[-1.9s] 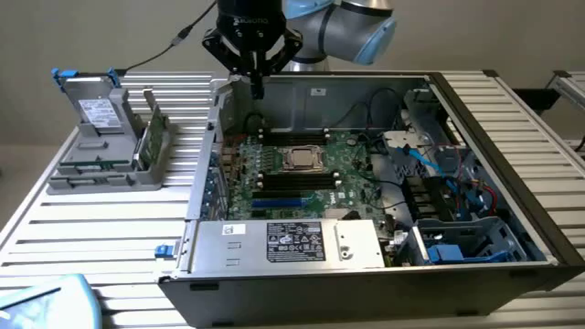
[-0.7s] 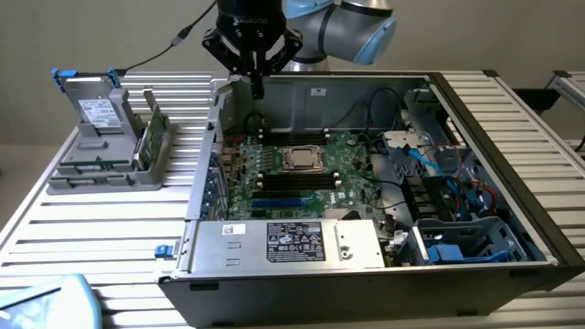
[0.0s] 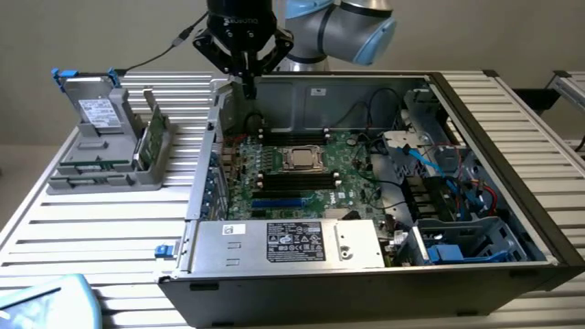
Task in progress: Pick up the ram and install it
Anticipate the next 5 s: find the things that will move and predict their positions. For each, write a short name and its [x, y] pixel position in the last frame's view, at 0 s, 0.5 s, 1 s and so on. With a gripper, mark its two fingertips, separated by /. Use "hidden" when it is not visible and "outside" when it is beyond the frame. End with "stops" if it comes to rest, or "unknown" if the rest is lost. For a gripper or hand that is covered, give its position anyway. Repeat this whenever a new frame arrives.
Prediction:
gripper: [250, 95]/[250, 95] [241, 95]/[240, 95] [231, 96]/[230, 96] [218, 96]/[217, 96] [206, 97]/[206, 97] [193, 97]/[193, 97] [180, 98]/[179, 98] [167, 98]/[167, 98] [156, 99]/[155, 99] [144, 100]/[144, 100] [133, 101]/[132, 101]

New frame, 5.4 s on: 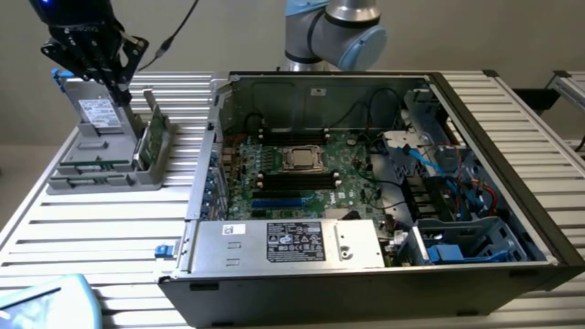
gripper: [125, 102]/[124, 102] [115, 103]/[115, 103] [104, 104]/[104, 104] [93, 105]/[93, 105] [83, 106]/[82, 106] [73, 108]/[73, 108] [64, 109]/[64, 109] [59, 111]/[59, 111] stops

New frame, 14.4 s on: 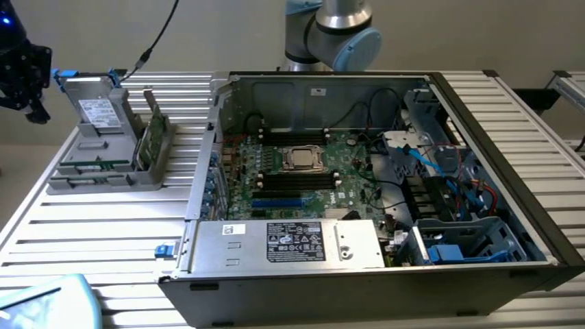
gripper: [40, 119]/[40, 119] [39, 120]/[39, 120] [40, 121]/[40, 121] [42, 121]/[42, 121] [44, 122]/[44, 122] [46, 122]/[46, 122] [49, 121]/[49, 121] [51, 120]/[50, 120] [51, 120]/[50, 120] [53, 115]/[48, 125] [54, 115]/[48, 127]

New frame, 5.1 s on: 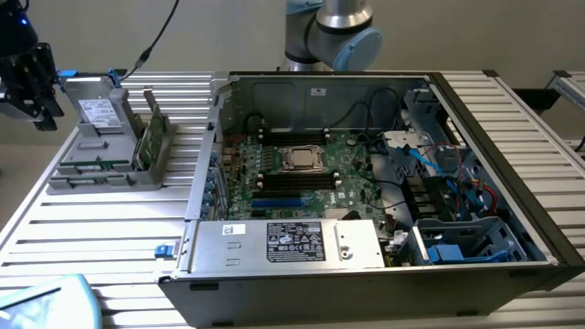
gripper: [55, 116]/[49, 127] [58, 120]/[52, 132] [63, 124]/[57, 136] [66, 129]/[60, 141] [69, 133]/[64, 145] [74, 137]/[69, 149] [79, 141]/[74, 153] [81, 145]/[77, 157] [84, 148]/[79, 160] [87, 151]/[82, 163] [89, 153]/[84, 165]

